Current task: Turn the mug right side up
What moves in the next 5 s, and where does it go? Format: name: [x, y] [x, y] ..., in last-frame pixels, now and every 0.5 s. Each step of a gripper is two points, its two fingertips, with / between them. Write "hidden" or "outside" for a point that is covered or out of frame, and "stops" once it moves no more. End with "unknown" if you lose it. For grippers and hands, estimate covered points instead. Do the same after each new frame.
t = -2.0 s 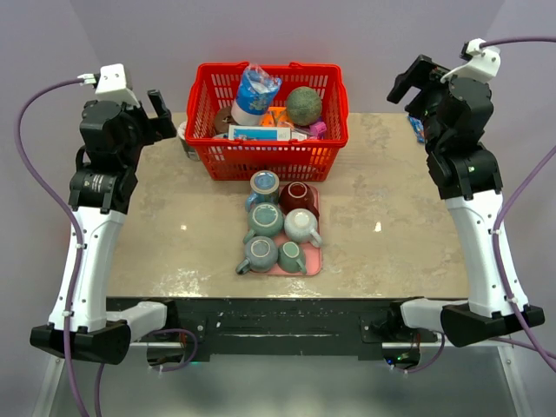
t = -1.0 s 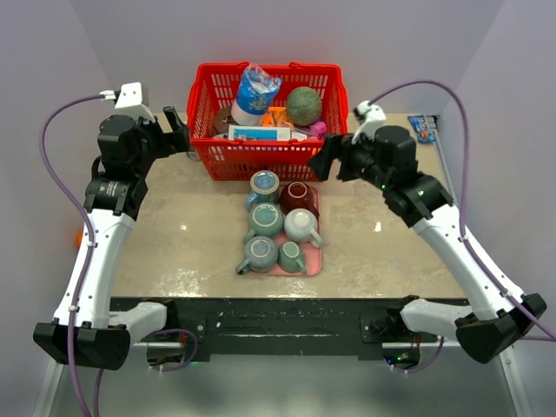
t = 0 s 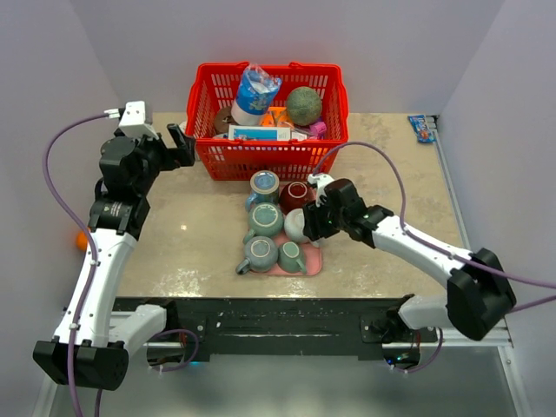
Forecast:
white speckled mug: [301, 226] [301, 225] [301, 225] [301, 223] [304, 217] [297, 202] [278, 145] [269, 136] stops
robot's left gripper: [160, 141]/[193, 139] [160, 145]/[193, 144] [153, 143]/[188, 142] [152, 146]/[187, 144] [144, 147]/[179, 142] [167, 148]/[197, 148] [214, 161]/[231, 173] [250, 171]/[255, 186] [260, 168]/[258, 172] [273, 169]/[270, 169] [275, 167]/[273, 168]
robot's right gripper: [305, 232]/[317, 226] [308, 241]/[318, 236] [312, 240]/[320, 236] [312, 238]/[314, 237] [316, 231]/[319, 229] [306, 219]/[309, 217] [286, 166]/[289, 165] [277, 161]/[280, 160] stops

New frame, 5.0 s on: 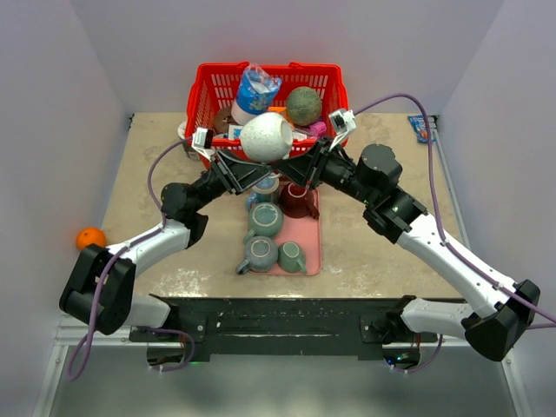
white speckled mug: [266, 139] [265, 140] [267, 141] [271, 145] [261, 152] [251, 159] [233, 166] [210, 171] hidden hidden [182, 195]
robot's left gripper: [275, 167]/[273, 168] [273, 166]/[274, 167] [267, 165]/[268, 166] [264, 168]/[266, 168] [258, 173]/[261, 172] [244, 178]/[248, 177] [224, 181]/[229, 180] [202, 186]/[208, 185] [186, 209]/[192, 209] [183, 209]/[189, 208] [176, 207]/[181, 206]
robot's right gripper: [275, 164]/[277, 163] [276, 164]/[278, 163] [269, 168]/[280, 163] [265, 173]/[278, 168] [257, 178]/[271, 175] [247, 185]/[260, 183] [241, 182]/[255, 181] [246, 183]/[267, 183] [262, 176]/[287, 174] [271, 182]/[297, 179] [274, 188]/[299, 184]

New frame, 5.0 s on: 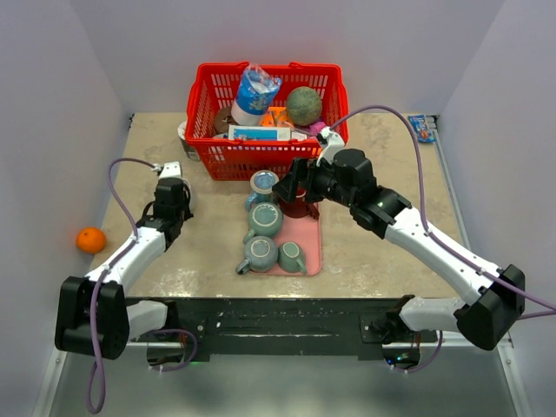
robot's left gripper: [176, 207]/[181, 206] [177, 206]/[183, 205] [164, 211]/[183, 207] [153, 205]/[184, 196] [179, 198]/[210, 201] [199, 201]/[228, 206] [175, 186]/[207, 186] [181, 190]/[212, 190] [188, 191]/[218, 190] [194, 186]/[223, 186] [197, 184]/[225, 185]
robot's right gripper: [274, 187]/[299, 184] [271, 188]/[296, 184] [273, 193]/[298, 189] [280, 198]/[306, 196] [273, 211]/[302, 217] [265, 230]/[296, 240] [244, 246]/[273, 260] [284, 250]/[314, 249] [293, 257]/[307, 252] [294, 262]/[303, 257] [295, 261]/[298, 259]

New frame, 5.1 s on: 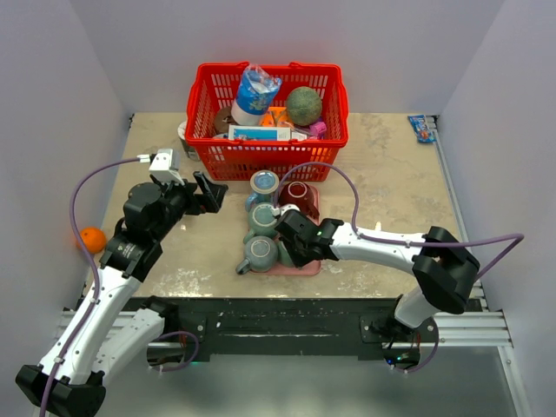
small green mug: [291, 253] [287, 238] [277, 205] [266, 175] [255, 161] [246, 162] [245, 162] [244, 162] [234, 157] [212, 183] hidden
robot's left gripper: [197, 184]/[225, 185] [202, 185]/[230, 187] [223, 186]/[244, 192] [241, 191]/[252, 203] [255, 191]/[256, 200] [255, 188]/[251, 192] [251, 188]/[251, 188] [250, 189]/[250, 189] [238, 179]/[239, 179] [212, 207]/[213, 207] [207, 211]/[209, 211]
robot's right gripper: [295, 261]/[298, 259] [298, 250]/[301, 249] [286, 221]/[288, 220] [274, 194]/[276, 193] [261, 181]/[263, 180] [253, 184]/[255, 183] [250, 184]/[252, 183] [242, 192]/[256, 183] [248, 197]/[273, 189] [272, 192]/[303, 190] [284, 190]/[315, 190]

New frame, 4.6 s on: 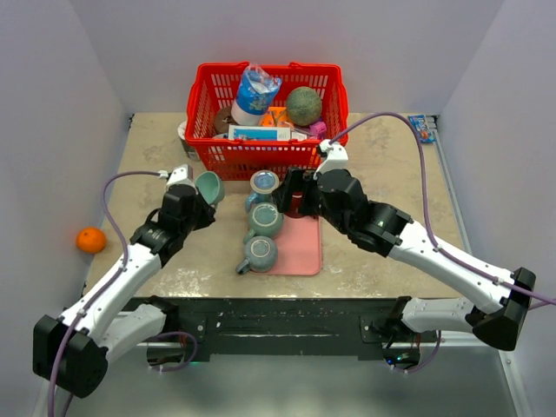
white speckled mug: hidden hidden [177, 190] [171, 191] [165, 192] stops
small green mug: [209, 189] hidden hidden hidden hidden hidden hidden [197, 193] stops
robot's left gripper: [210, 210]/[212, 210] [207, 211]/[209, 210] [206, 213]/[207, 212] [195, 214]/[196, 213] [196, 215]/[197, 214] [191, 214]/[206, 211] [185, 209]/[215, 202] [190, 202]/[220, 195] [193, 201]/[223, 195] [194, 199]/[224, 193] [193, 196]/[222, 189]
robot's right gripper: [274, 192]/[306, 190] [286, 190]/[318, 190] [288, 192]/[319, 191] [287, 194]/[319, 193] [285, 194]/[318, 192] [289, 194]/[322, 194] [291, 197]/[324, 197] [303, 207]/[329, 196] [304, 211]/[316, 203] [303, 210]/[312, 204] [307, 211]/[310, 210]

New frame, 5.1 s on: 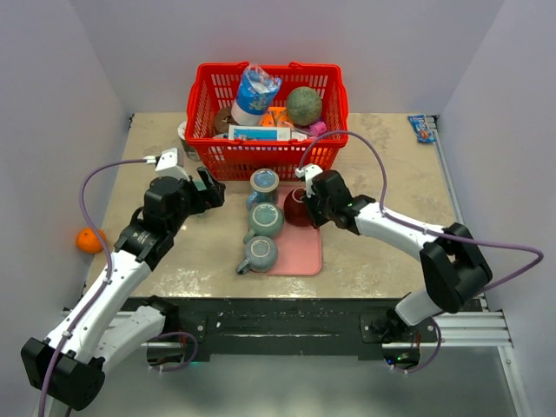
dark red mug: [301, 208] [302, 219] [304, 204] [301, 181] [286, 152] [273, 146] [267, 147] [266, 145] [267, 150] [263, 154] [235, 149]
robot's left gripper: [194, 192]/[223, 186] [210, 193]/[236, 190] [227, 194]/[250, 192] [251, 191]/[265, 190] [269, 188]/[274, 189] [282, 188]/[282, 184] [281, 184]/[279, 180] [277, 178]/[277, 177] [277, 179]/[277, 178] [274, 184]/[275, 183] [248, 180]/[252, 179]
robot's right gripper: [310, 215]/[313, 213] [310, 227]/[313, 227] [314, 216]/[317, 216] [310, 196]/[313, 197] [294, 170]/[297, 171] [282, 165]/[284, 166] [275, 168]/[276, 169] [274, 168]/[275, 168] [272, 168]/[276, 170] [273, 173]/[286, 178] [288, 182]/[308, 191]

